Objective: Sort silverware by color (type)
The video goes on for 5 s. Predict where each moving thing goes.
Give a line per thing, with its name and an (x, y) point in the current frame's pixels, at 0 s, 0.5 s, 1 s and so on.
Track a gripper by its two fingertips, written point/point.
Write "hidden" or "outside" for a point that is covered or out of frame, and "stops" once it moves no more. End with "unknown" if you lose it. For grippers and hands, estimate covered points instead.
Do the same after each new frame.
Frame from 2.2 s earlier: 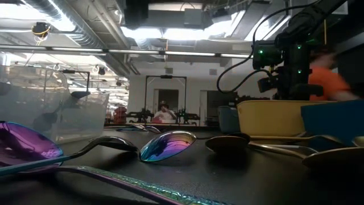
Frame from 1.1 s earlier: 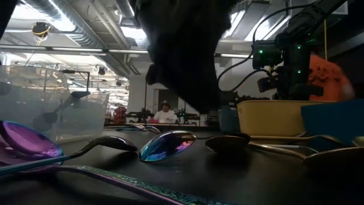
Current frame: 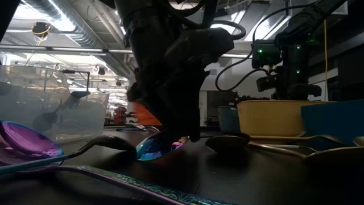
iridescent rainbow spoon: (177, 143) (173, 143) (170, 142) (160, 138) (161, 138) (167, 106) (168, 60) (156, 28) (109, 27) (96, 25) (83, 23)
iridescent spoon with teal handle: (75, 153) (71, 153) (68, 152) (53, 149) stops
robot's left gripper: (184, 140)/(194, 140) (183, 140)/(193, 140) (184, 139)/(194, 139) (188, 139)/(190, 139) (190, 138)/(191, 138) (195, 115)/(196, 115) (201, 57)/(201, 57) (170, 24)/(170, 24) (127, 29)/(126, 28) (114, 29)/(113, 28) (90, 19)/(88, 18)

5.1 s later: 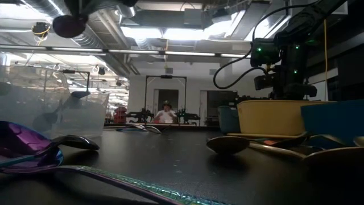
iridescent rainbow spoon: (81, 22) (58, 42) (53, 75) (56, 93) (58, 96) (61, 98) (65, 99) (69, 100) stops
robot's left gripper: (80, 21)/(77, 20) (56, 49)/(53, 48) (54, 79)/(51, 78) (58, 98)/(56, 98) (66, 99)/(64, 99) (66, 99)/(64, 99) (76, 99)/(65, 100) (77, 99)/(64, 100) (112, 44)/(101, 42) (142, 17)/(135, 14) (142, 18)/(135, 15)
robot's right gripper: (279, 125)/(276, 124) (278, 125)/(276, 124) (278, 125)/(276, 124) (269, 123)/(268, 122) (269, 123)/(268, 122) (269, 123)/(268, 122) (269, 123)/(268, 122) (269, 123)/(268, 122) (272, 113)/(270, 113) (271, 89)/(269, 90) (269, 77)/(266, 80)

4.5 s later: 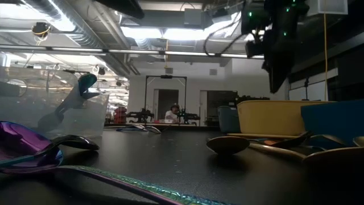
robot's right gripper: (271, 89)/(269, 90) (269, 77)/(266, 80) (277, 86)/(275, 90) (280, 84)/(278, 88) (286, 124)/(283, 125) (284, 134)/(281, 133) (286, 134)/(284, 133) (281, 132)/(279, 131) (278, 132)/(276, 130) (287, 146)/(284, 144) (283, 142)/(283, 142)

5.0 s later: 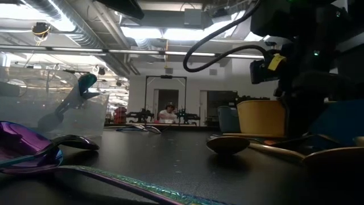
slender gold spoon: (289, 137) (282, 113) (289, 67) (311, 65) (332, 63) hidden hidden hidden hidden hidden hidden
robot's right gripper: (283, 142)/(283, 142) (276, 116)/(276, 116) (281, 71)/(281, 71) (311, 53)/(311, 53) (349, 58)/(349, 58) outside outside outside outside outside outside

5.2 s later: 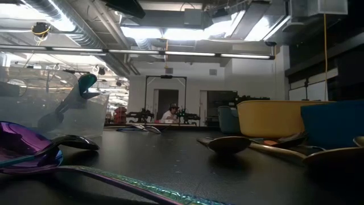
gold spoon: (359, 142) (359, 142) (359, 142) (359, 142) (359, 142) hidden hidden hidden (359, 83) hidden hidden
robot's right gripper: outside outside outside outside outside outside outside outside outside (356, 43)/(356, 43) (345, 12)/(345, 12)

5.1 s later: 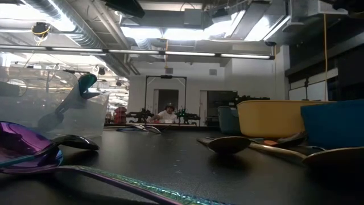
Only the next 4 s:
robot's left gripper: (143, 16)/(136, 12) (143, 16)/(136, 12) (141, 14)/(134, 10) (141, 14)/(134, 10) (141, 14)/(134, 10) outside outside outside outside
robot's right gripper: (338, 6)/(338, 6) (340, 50)/(340, 50) (355, 101)/(355, 101) outside outside outside outside outside outside

